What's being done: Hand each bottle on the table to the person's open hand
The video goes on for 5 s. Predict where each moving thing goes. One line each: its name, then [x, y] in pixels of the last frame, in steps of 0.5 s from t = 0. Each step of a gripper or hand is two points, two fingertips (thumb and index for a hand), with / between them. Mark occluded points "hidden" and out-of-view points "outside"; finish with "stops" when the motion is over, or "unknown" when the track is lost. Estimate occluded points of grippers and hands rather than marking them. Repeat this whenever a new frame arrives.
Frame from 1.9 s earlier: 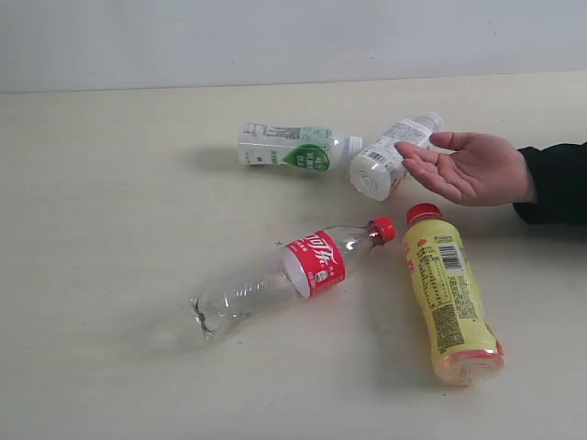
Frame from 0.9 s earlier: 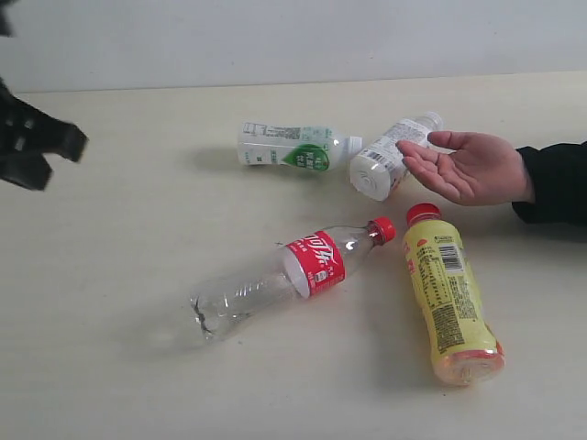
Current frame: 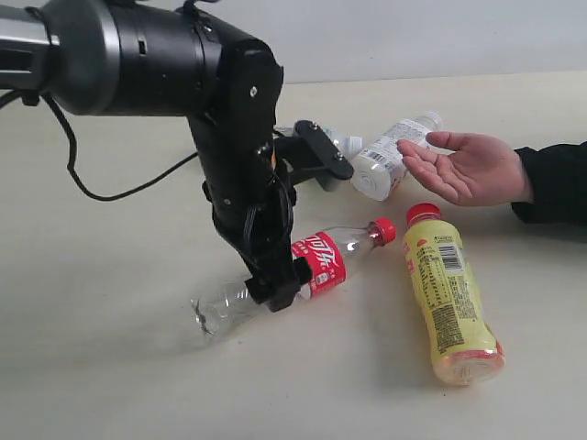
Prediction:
clear cola bottle with red label: [292, 275] [295, 280] [301, 224] [370, 150] [458, 126] [469, 142] [462, 150] [460, 152] [462, 151] [466, 149] hidden
person's hand: [427, 137]/[397, 143] [427, 137]/[397, 144] [428, 136]/[398, 144] [429, 135]/[398, 144] [429, 136]/[398, 146] [429, 137]/[397, 150] [429, 139]/[396, 155] [432, 136]/[400, 152] [426, 131]/[402, 144] [422, 128]/[408, 137] outside
robot's left gripper: [245, 227]/[278, 306] [251, 250]/[281, 324] [230, 254]/[246, 289] [339, 182]/[387, 202] [443, 147]/[497, 152] [458, 183]/[502, 169] [454, 184]/[501, 164] [436, 176]/[514, 148] [414, 131]/[503, 117] [494, 93]/[514, 93] [515, 86]/[516, 86]

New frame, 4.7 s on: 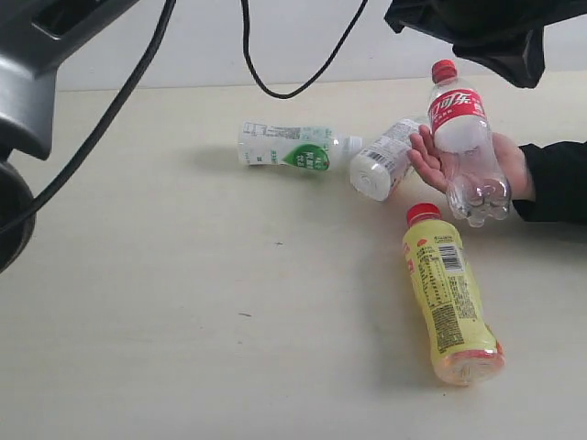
person's hand: [423, 127]/[411, 136] outside outside outside [413, 123]/[385, 121] stops
robot's left gripper: [533, 82]/[534, 82] [462, 121]/[463, 121] [375, 190]/[376, 190] [340, 244]/[341, 245] [366, 222]/[367, 222] [438, 211]/[439, 211] [438, 203]/[439, 204] [294, 138]/[295, 138] [245, 68]/[245, 69] [271, 85]/[270, 98] [278, 90]/[271, 150]

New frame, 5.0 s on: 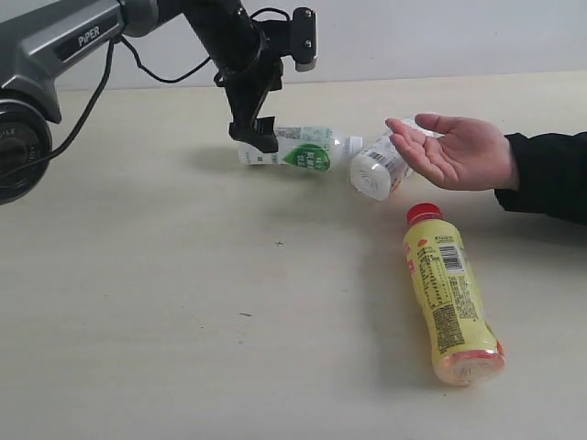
white bottle with green leaf label: [297, 147] [293, 139] [288, 131] [283, 123] [315, 108] [347, 93] [441, 107] [452, 126] [441, 138] [437, 142] [443, 137]
person's hand: [415, 119]/[386, 121] [415, 119]/[386, 122] [415, 119]/[386, 123] [415, 119]/[386, 125] [414, 121]/[385, 127] [414, 122]/[383, 129] [414, 124]/[382, 133] [416, 128]/[385, 147] [418, 133]/[387, 159] [419, 135]/[384, 165] [419, 130]/[383, 158]
robot's left gripper: [278, 90]/[271, 150] [284, 108]/[280, 166] [285, 128]/[282, 169] [268, 114]/[273, 148] [205, 52]/[236, 76] [288, 83]/[336, 89] [415, 142]/[485, 132] [439, 148]/[496, 132] [423, 165]/[477, 150] [415, 169]/[495, 147] [406, 162]/[482, 153]

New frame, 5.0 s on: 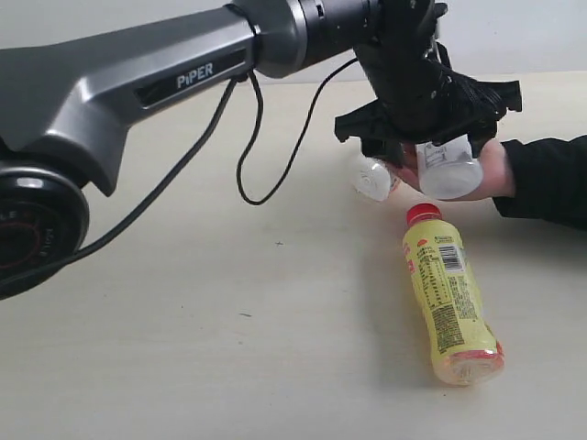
person's hand: [419, 130]/[383, 158] [532, 73]/[509, 87] outside outside outside outside [418, 110]/[392, 119] [419, 110]/[393, 118] stops
robot's left gripper: [406, 162]/[482, 153] [480, 179]/[509, 186] outside [531, 274]/[532, 275] [442, 283]/[442, 284] [371, 165]/[372, 165] [386, 175]/[387, 175] [329, 202]/[330, 203] [186, 198]/[187, 198] [181, 205]/[181, 205] [180, 205]/[181, 205]

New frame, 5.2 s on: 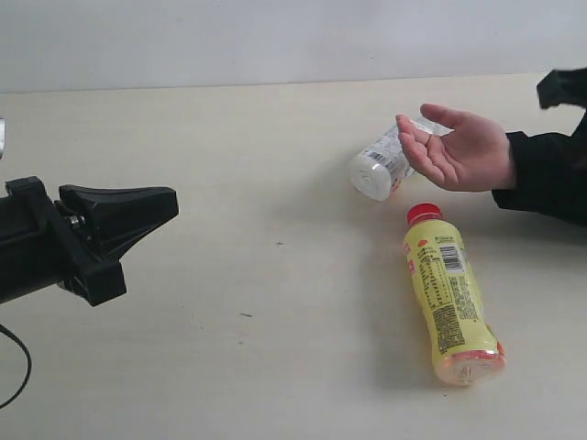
yellow bottle with red cap: [450, 296] [450, 296] [450, 296] [450, 296] [451, 297] [453, 301] [452, 250] [441, 112] [440, 106] [442, 134] [442, 131]
person's hand: [421, 108]/[396, 116] [421, 109]/[397, 116] [420, 111]/[397, 118] [420, 111]/[391, 121] [421, 113]/[378, 131] [421, 115]/[370, 138] [424, 114]/[372, 136] [430, 117]/[374, 135] [430, 116]/[377, 132] stops
robot's right gripper: [547, 174]/[547, 174] [493, 208]/[494, 208] [425, 219]/[497, 208] [406, 247]/[474, 236] [387, 285]/[450, 275] [379, 290]/[435, 284] [396, 292]/[455, 284] [387, 98]/[451, 94] [387, 134]/[444, 128] [389, 141]/[444, 132] [391, 138]/[445, 128]

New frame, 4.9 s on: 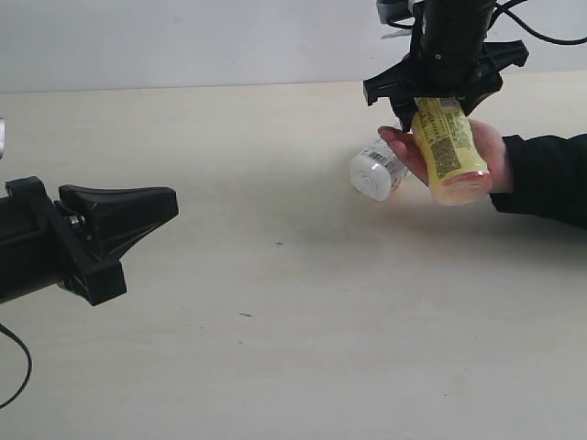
yellow bottle with red cap: [443, 131] [440, 131] [445, 135] [475, 131] hidden hidden hidden hidden hidden hidden hidden
person's hand: [428, 115]/[379, 129] [427, 115]/[376, 132] [429, 115]/[383, 130] [460, 110]/[415, 128] outside outside outside outside outside [427, 135]/[393, 160] [429, 131]/[395, 157]
robot's right gripper: [391, 138]/[445, 128] [387, 138]/[450, 126] [413, 66]/[486, 53] [470, 54]/[473, 54] [486, 48]/[487, 48] [567, 153]/[568, 153] [575, 165]/[575, 165] stops

